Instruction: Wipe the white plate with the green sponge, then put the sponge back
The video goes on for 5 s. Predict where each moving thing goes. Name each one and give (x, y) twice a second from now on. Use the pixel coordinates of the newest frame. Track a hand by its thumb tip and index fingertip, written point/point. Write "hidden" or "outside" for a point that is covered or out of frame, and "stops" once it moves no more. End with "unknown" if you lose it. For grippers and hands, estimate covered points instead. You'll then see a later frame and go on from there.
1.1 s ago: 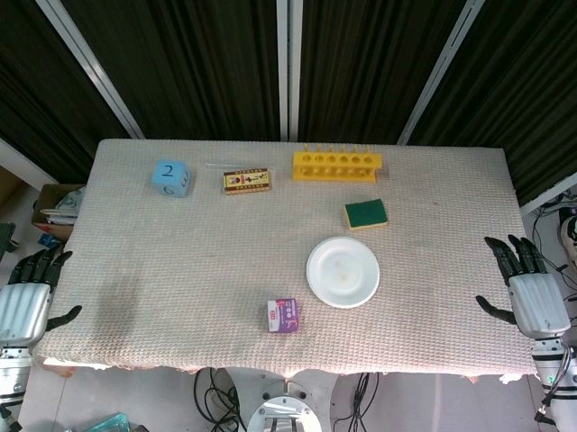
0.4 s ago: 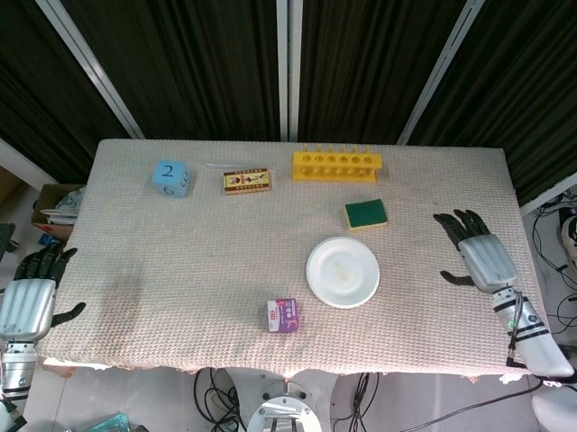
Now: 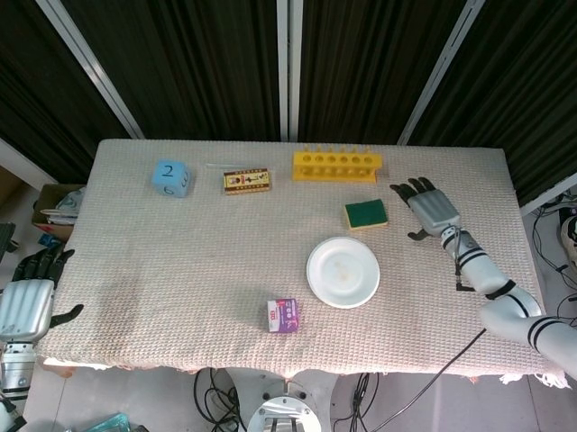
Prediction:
green and yellow sponge: (366, 214) (366, 214) (365, 213) (362, 218) (359, 258) (350, 263) (348, 263) (348, 265) (343, 271) (350, 264) (344, 278)
left robot hand: (83, 306)/(74, 250) (82, 306)/(72, 251) (79, 308)/(69, 252) (79, 309)/(69, 254) (79, 311)/(68, 256) stops
right robot hand: (408, 235)/(390, 186) (383, 228)/(365, 191) (374, 224)/(360, 197) (373, 227)/(357, 204) (365, 266)/(346, 245) (357, 271)/(337, 252) (355, 271)/(335, 252) (355, 273)/(335, 256) (350, 279)/(330, 262) (357, 272)/(336, 254) (350, 286)/(328, 268)

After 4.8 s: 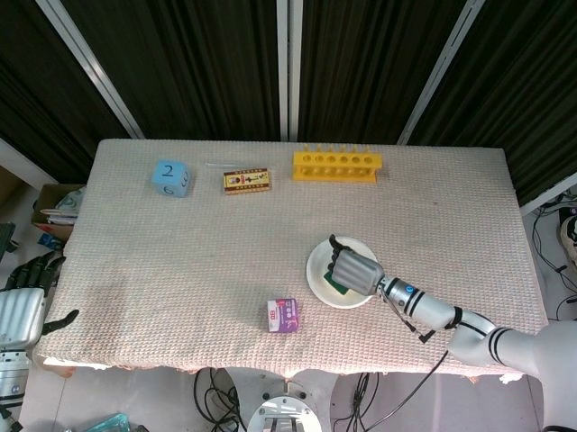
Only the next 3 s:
green and yellow sponge: (344, 277) (342, 278) (356, 274) (339, 255) (350, 253) (344, 212) (343, 209)
right robot hand: (351, 286)/(329, 268) (347, 287)/(327, 269) (362, 282)/(341, 263) (346, 263)/(324, 244) (357, 260)/(335, 239) (352, 217)/(335, 195) (346, 216)/(328, 191)

